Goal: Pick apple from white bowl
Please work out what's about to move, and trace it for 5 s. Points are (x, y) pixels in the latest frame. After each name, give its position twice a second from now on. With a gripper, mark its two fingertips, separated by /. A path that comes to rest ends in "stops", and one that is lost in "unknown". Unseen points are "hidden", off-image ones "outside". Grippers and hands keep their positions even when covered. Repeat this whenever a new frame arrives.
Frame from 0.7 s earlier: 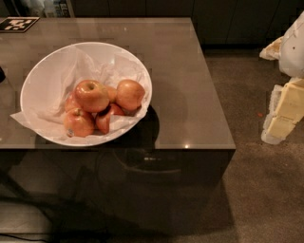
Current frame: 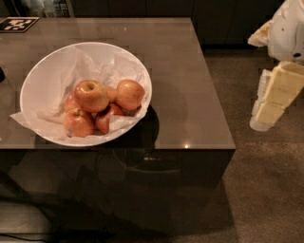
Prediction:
robot gripper: (259, 127)/(250, 42) (232, 103)/(222, 18) (202, 94)/(189, 10) (171, 91)/(154, 11) (140, 89)/(119, 12) (132, 94)/(111, 20) (123, 99)/(103, 28) (116, 107)/(97, 45) (111, 111)/(95, 53) (108, 112)/(92, 55) (105, 114)/(93, 60)

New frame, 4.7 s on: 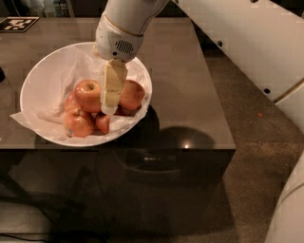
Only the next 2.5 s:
robot gripper: (108, 112)/(94, 56) (104, 115)/(92, 62) (100, 117)/(90, 69) (96, 118)/(89, 75) (94, 115)/(89, 81) (93, 112)/(90, 84)

